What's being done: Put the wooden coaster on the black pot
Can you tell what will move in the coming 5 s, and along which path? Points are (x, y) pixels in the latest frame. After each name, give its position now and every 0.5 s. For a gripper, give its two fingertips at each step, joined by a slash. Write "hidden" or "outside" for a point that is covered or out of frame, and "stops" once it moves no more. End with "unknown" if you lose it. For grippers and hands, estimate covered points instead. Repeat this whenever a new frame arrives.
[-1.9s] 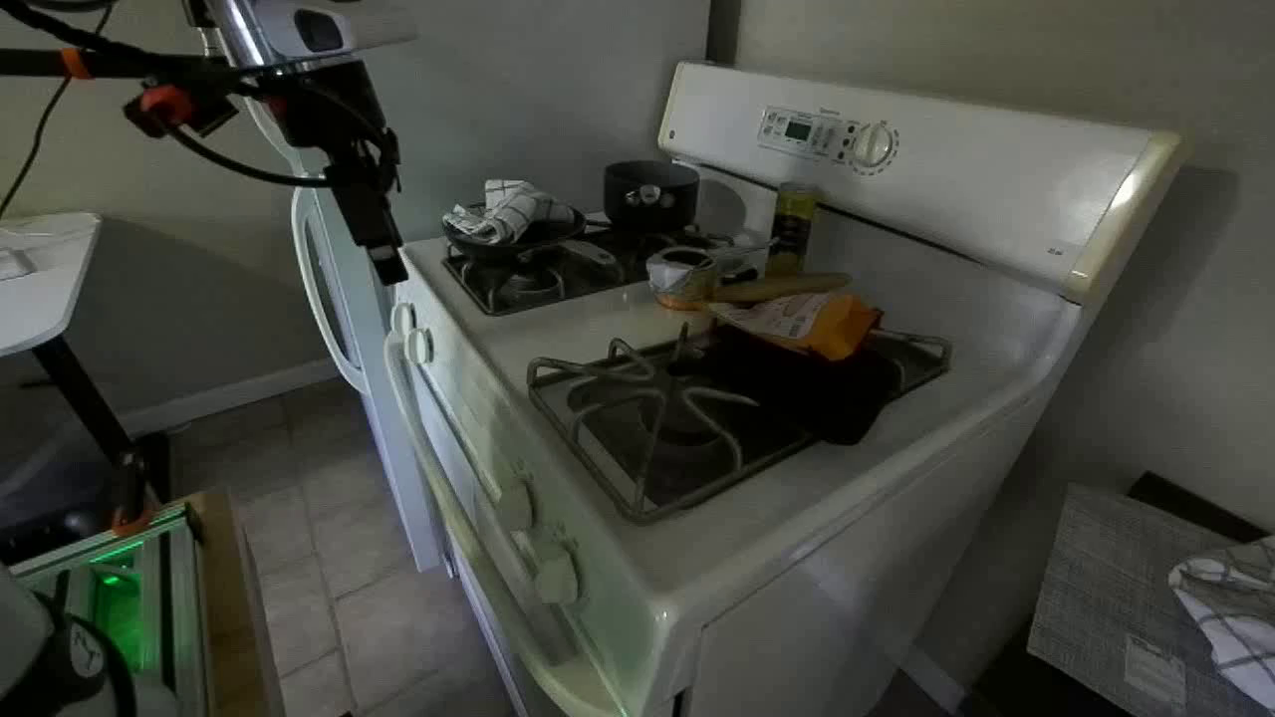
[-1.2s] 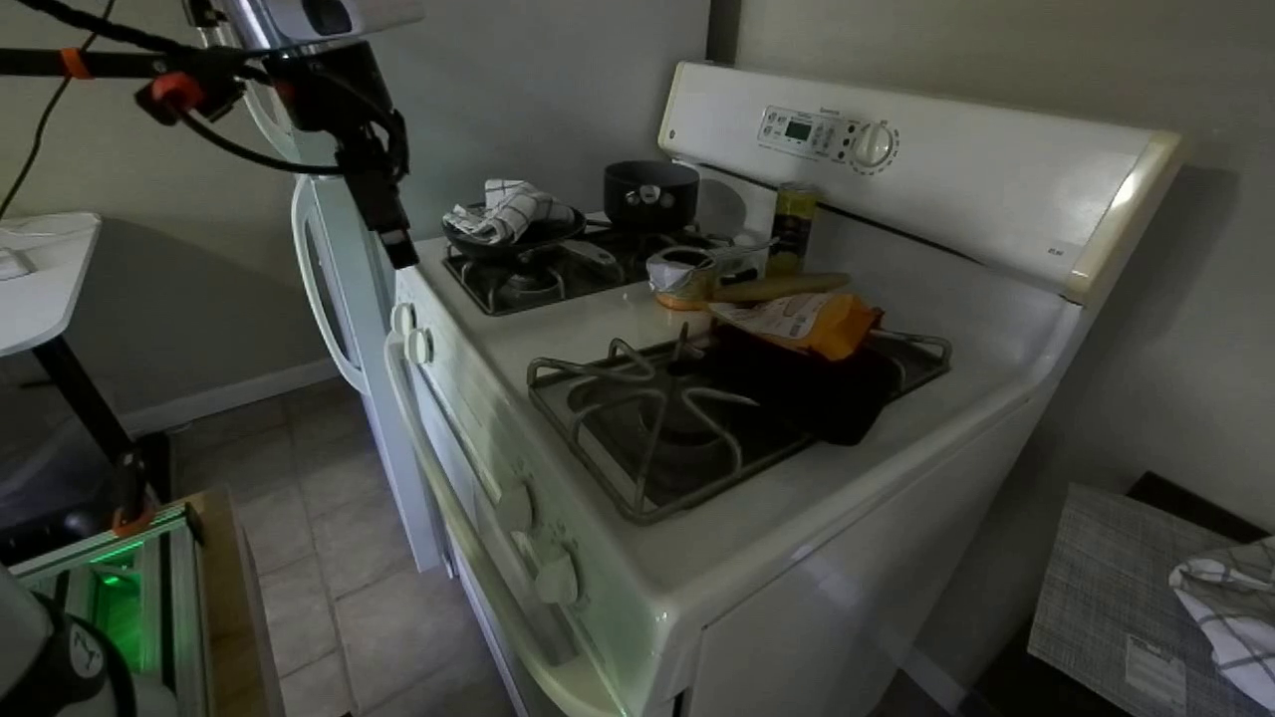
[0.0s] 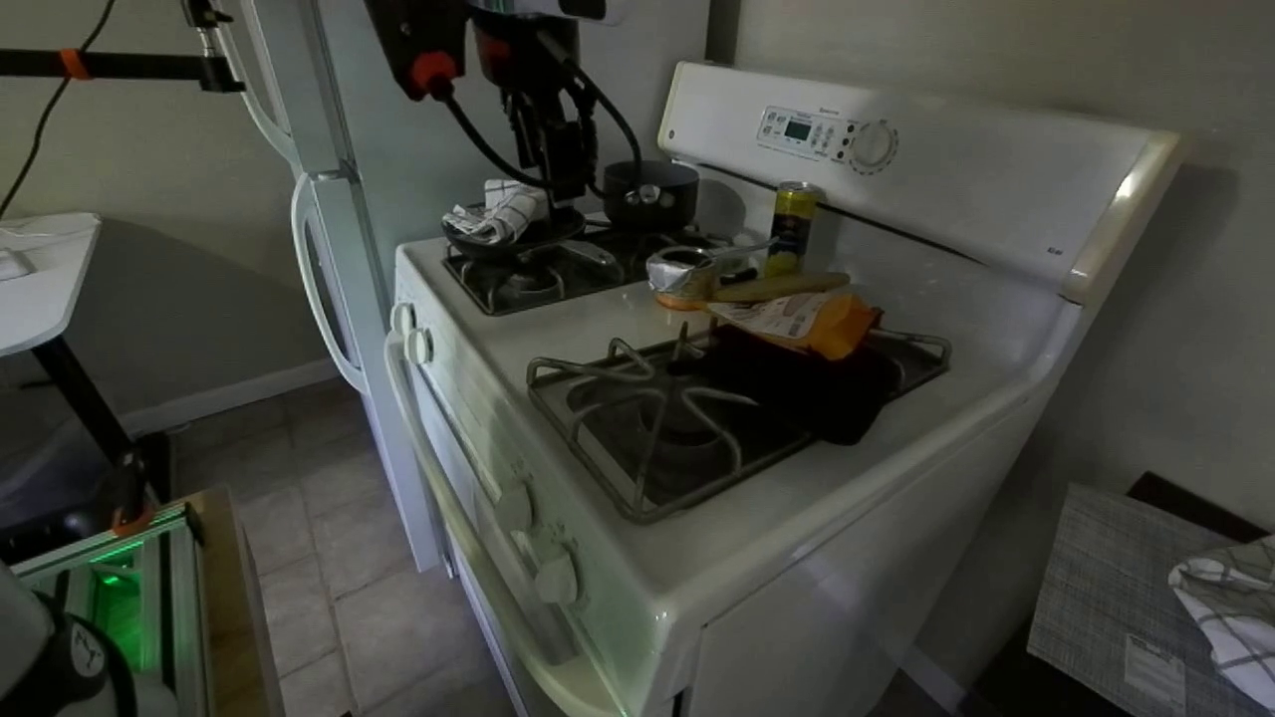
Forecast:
gripper: (563, 223)/(534, 171) (674, 184)/(630, 137) (824, 202)/(760, 163) (817, 189)/(755, 148) (852, 177)/(794, 117) (870, 265)/(823, 205) (853, 269)/(815, 213) (855, 279)/(817, 223) (846, 307)/(811, 252) (829, 308)/(807, 270) (817, 277)/(812, 267)

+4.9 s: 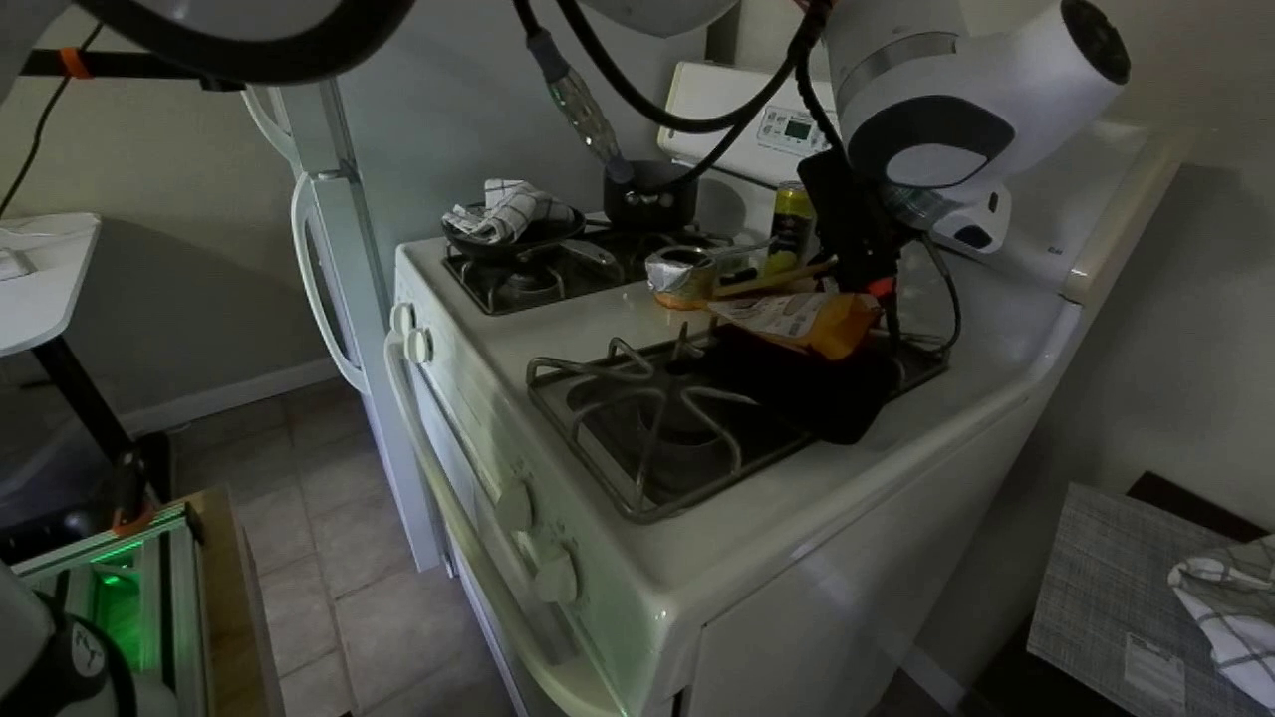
round wooden coaster: (775, 279) (787, 238) (845, 167) (728, 103) (664, 93) (662, 92) (661, 100) (654, 117) (647, 133) (644, 150) (646, 159)
gripper: (818, 283)/(812, 271) (851, 229)/(846, 218) (892, 152)/(884, 142) (757, 68)/(749, 56) (707, 88)/(702, 77) (703, 90)/(699, 80) (711, 110)/(709, 99) (674, 140)/(673, 130) (676, 139)/(675, 129) (670, 151)/(670, 142) (668, 165)/(668, 156)

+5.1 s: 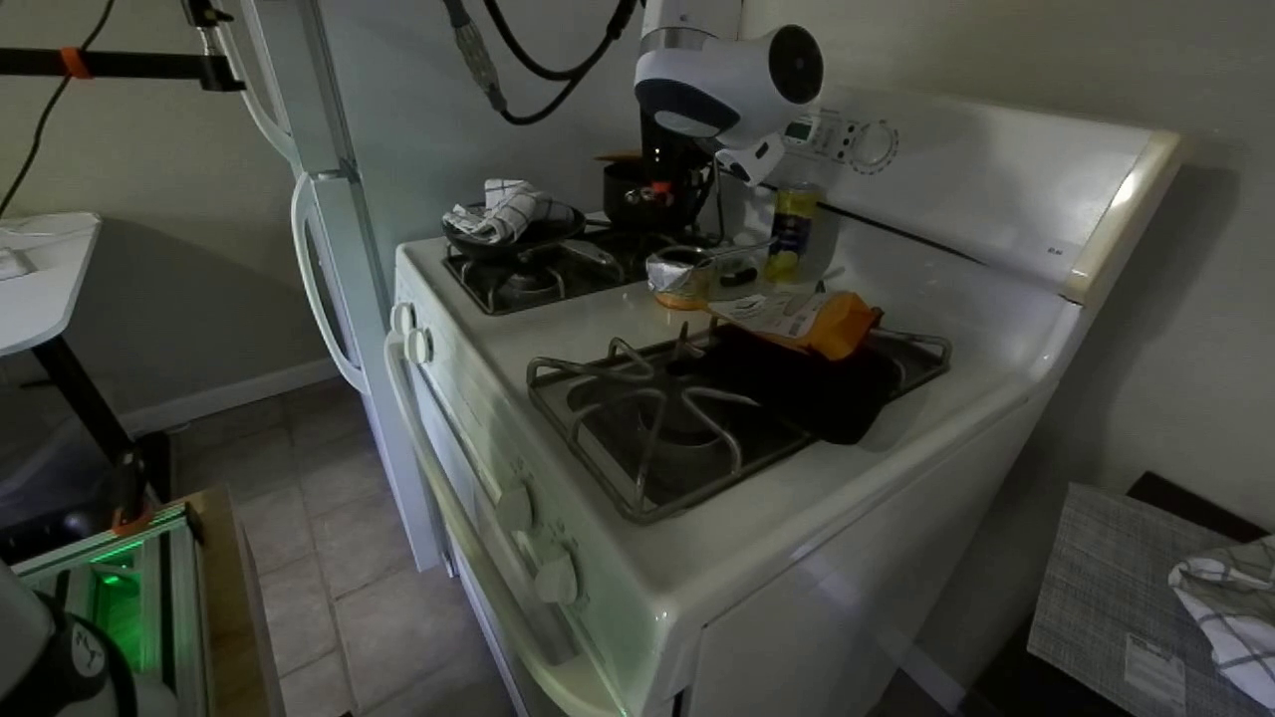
gripper: (670, 165)/(669, 156) (679, 184)/(678, 147) (693, 201)/(691, 149) (696, 202)/(696, 154) (684, 194)/(685, 150) (711, 182)/(700, 142) (678, 198)/(663, 161) (687, 189)/(662, 155) (703, 199)/(675, 165) (690, 201)/(661, 166) (675, 196)/(643, 162)

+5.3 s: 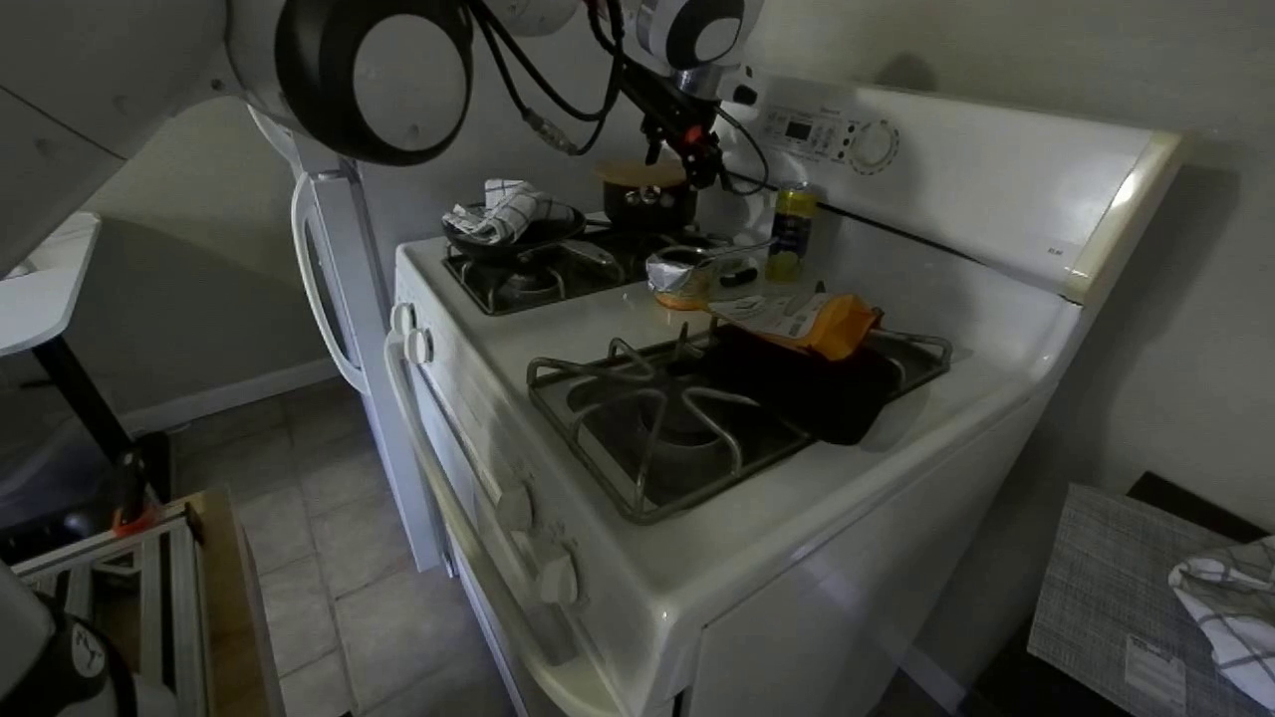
gripper: (686, 199)/(653, 167) (719, 131)/(681, 102) (663, 47)/(622, 14) (659, 76)/(613, 50) (626, 95)/(573, 82) (633, 95)/(575, 84) (644, 123)/(584, 118) (642, 130)/(589, 137) (640, 133)/(587, 141) (646, 127)/(595, 141) (646, 147)/(595, 160)

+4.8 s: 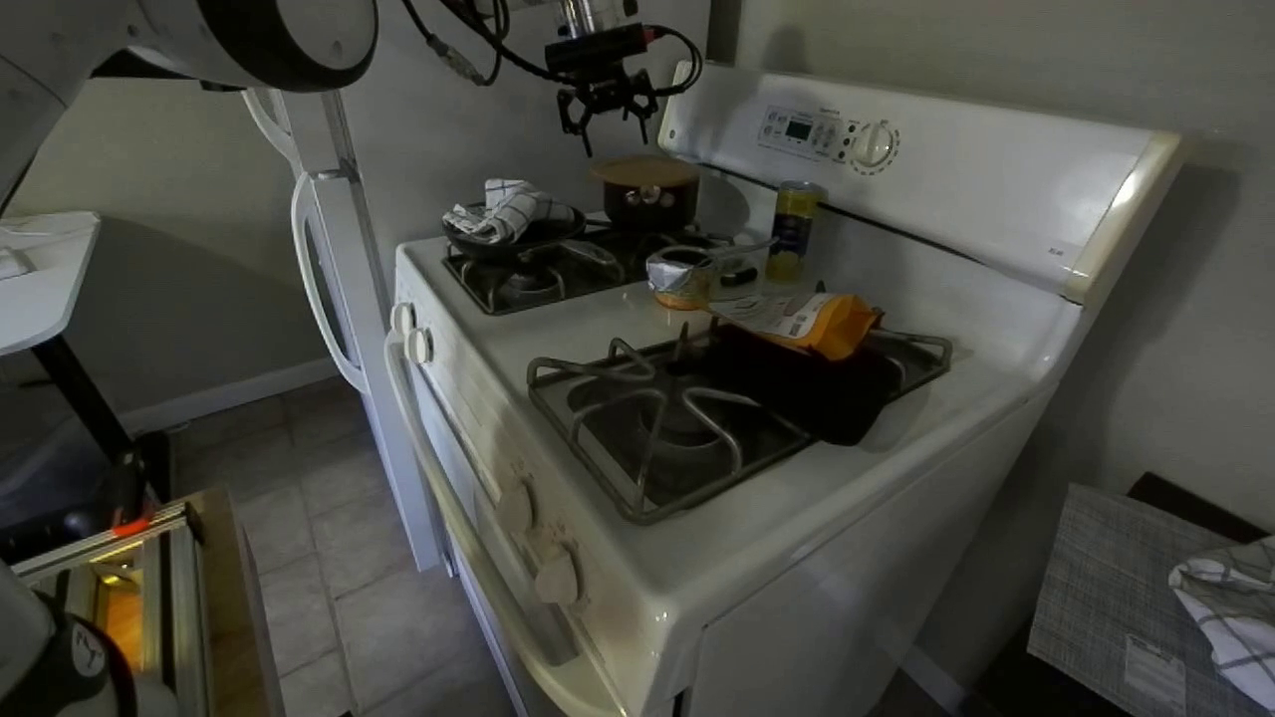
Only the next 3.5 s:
gripper: (646, 141)/(595, 154) (642, 149)/(591, 161) (636, 152)/(585, 163) (641, 154)/(592, 168) (646, 158)/(596, 172) (649, 157)/(599, 171) (635, 138)/(585, 152) (663, 23)/(603, 44)

